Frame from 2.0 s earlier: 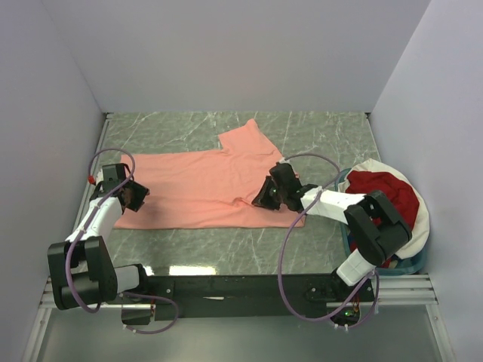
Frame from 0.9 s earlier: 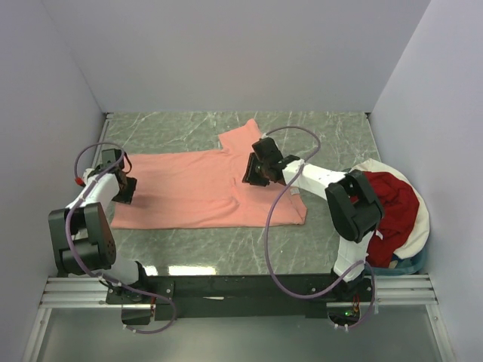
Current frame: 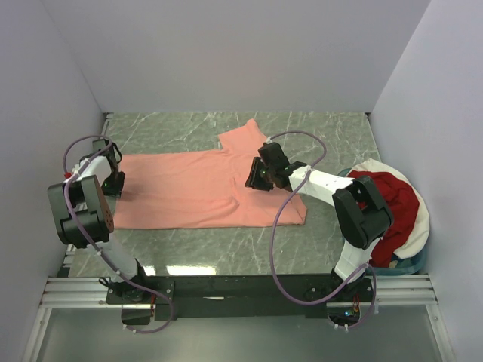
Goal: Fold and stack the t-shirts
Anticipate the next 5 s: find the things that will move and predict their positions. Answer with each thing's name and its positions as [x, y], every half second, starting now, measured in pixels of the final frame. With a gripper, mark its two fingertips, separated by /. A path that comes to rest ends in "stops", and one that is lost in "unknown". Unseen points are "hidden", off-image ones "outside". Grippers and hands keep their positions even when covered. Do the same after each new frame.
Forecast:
robot's left gripper: [118, 197]/[120, 188] [120, 197]/[122, 189] [119, 190]/[120, 183] [123, 194]/[124, 188] [123, 192]/[123, 192] [119, 192]/[119, 192] [116, 196]/[116, 196] [116, 197]/[116, 197] [116, 197]/[116, 197] stops
robot's right gripper: [246, 184]/[252, 186] [247, 184]/[253, 186] [254, 190]/[260, 191] [258, 192]/[263, 194] [259, 194]/[265, 195] [261, 194]/[267, 195] [261, 189]/[267, 190] [239, 176]/[247, 177] [231, 178]/[239, 178] [236, 179]/[236, 179] [240, 169]/[240, 169]

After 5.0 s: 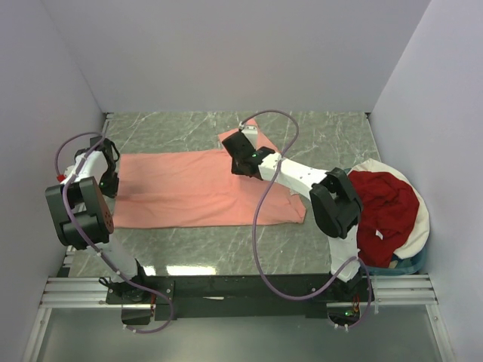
robot's left gripper: [112, 197]/[112, 197] [110, 195]/[110, 195] [108, 204]/[111, 185] [124, 210]/[129, 194] [118, 230]/[121, 214] stops
robot's right gripper: [240, 168]/[240, 168] [238, 167]/[238, 167] [245, 172]/[256, 172] [272, 195]/[281, 198] [282, 201]/[290, 205] [279, 173]/[285, 176] [273, 170]/[279, 172] [272, 173]/[276, 174] [271, 172]/[271, 172] [270, 161]/[270, 161] [269, 158]/[269, 158]

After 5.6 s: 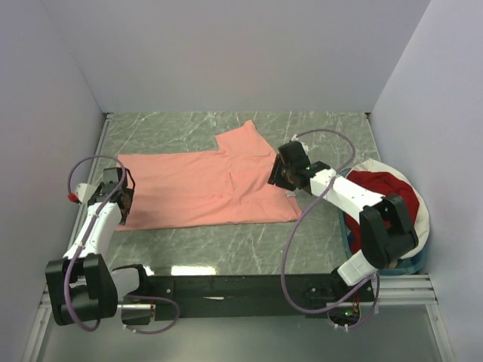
salmon pink t-shirt: [211, 184] [211, 184] [214, 183] [218, 185] [218, 186] [218, 186] [220, 196] [222, 208] stops
robot's left gripper: [120, 216]/[125, 199] [143, 210]/[150, 195] [149, 210]/[157, 196] [139, 214]/[147, 198] [130, 212]/[134, 202] [155, 208]/[160, 200] [153, 217]/[158, 207] [148, 215]/[157, 200] [129, 174]/[135, 163] [129, 172]/[135, 162] [135, 166]/[140, 157]
robot's right gripper: [269, 181]/[278, 185] [263, 202]/[271, 206] [280, 200]/[287, 207] [300, 208]/[308, 214] [275, 204]/[284, 208] [270, 195]/[280, 198] [273, 213]/[282, 218] [276, 209]/[286, 214] [269, 139]/[277, 142] [267, 148]/[274, 151] [266, 147]/[273, 149]

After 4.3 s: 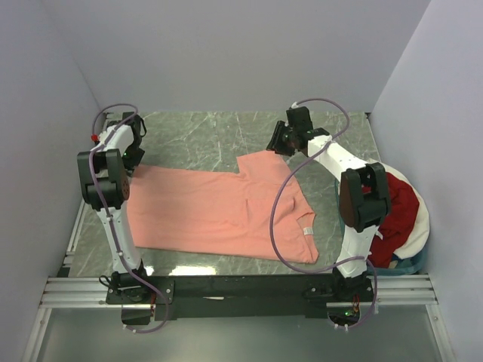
salmon pink t-shirt: [223, 210] [223, 210] [223, 210] [223, 210] [223, 210] [223, 210] [223, 210] [223, 210] [224, 208] [226, 203] [228, 197]
robot's left gripper: [130, 176]/[136, 166] [129, 165]/[135, 156] [137, 169]/[142, 161] [139, 166]/[139, 165] [137, 166]/[137, 166] [138, 163]/[138, 163] [139, 163]/[139, 163] [140, 164]/[140, 164] [140, 161]/[140, 161] [138, 147]/[139, 145] [142, 160]/[144, 155]
robot's right gripper: [267, 148]/[275, 151] [266, 147]/[273, 150] [266, 148]/[272, 150] [268, 151]/[274, 154] [272, 151]/[278, 154] [274, 144]/[282, 147] [274, 144]/[282, 146] [274, 149]/[279, 151] [277, 147]/[277, 147] [285, 129]/[285, 129] [284, 132]/[284, 132]

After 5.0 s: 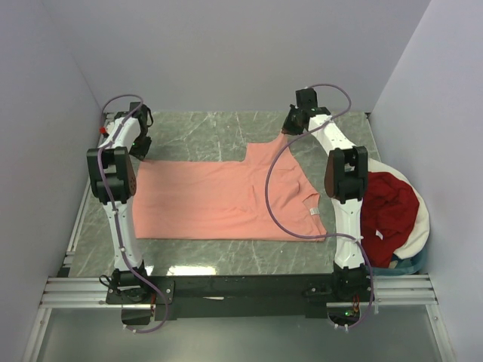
salmon pink t-shirt: [228, 197] [228, 197] [228, 196] [226, 196] [224, 195] [222, 196] [222, 200] [222, 203] stops
robot's left gripper: [142, 161]/[145, 154] [143, 162]/[144, 159] [143, 160]/[143, 160] [141, 153]/[141, 153] [140, 152]/[140, 152] [139, 166]/[139, 166] [136, 174]/[136, 174] [132, 177]/[132, 177] [131, 182]/[131, 182] [131, 186]/[131, 186] [129, 186]/[129, 186]
robot's right gripper: [283, 132]/[283, 132] [282, 134]/[282, 134] [283, 134]/[283, 134] [288, 125]/[288, 125] [293, 139]/[293, 139] [289, 162]/[289, 162] [297, 175]/[297, 175] [301, 184]/[301, 184] [303, 187]/[303, 187] [303, 194]/[303, 194] [302, 197]/[302, 197]

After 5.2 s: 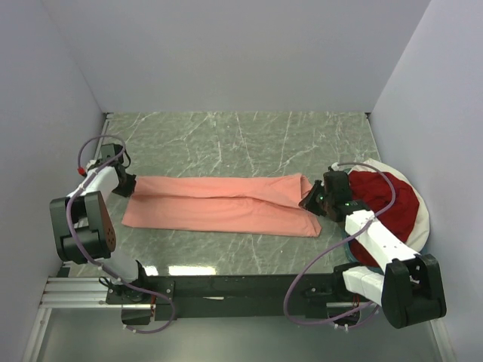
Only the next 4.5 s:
robot's left gripper: [131, 192]/[131, 191] [125, 195]/[131, 180] [151, 179]/[162, 166] [158, 179]/[172, 168] [158, 180]/[172, 169] stops
robot's right gripper: [300, 203]/[301, 204] [288, 190]/[296, 193] [266, 178]/[274, 179] [261, 188]/[269, 189] [261, 192]/[261, 192] [255, 204]/[255, 204] [248, 207]/[255, 207] [256, 190]/[264, 190] [260, 209]/[267, 209] [255, 224]/[262, 222]

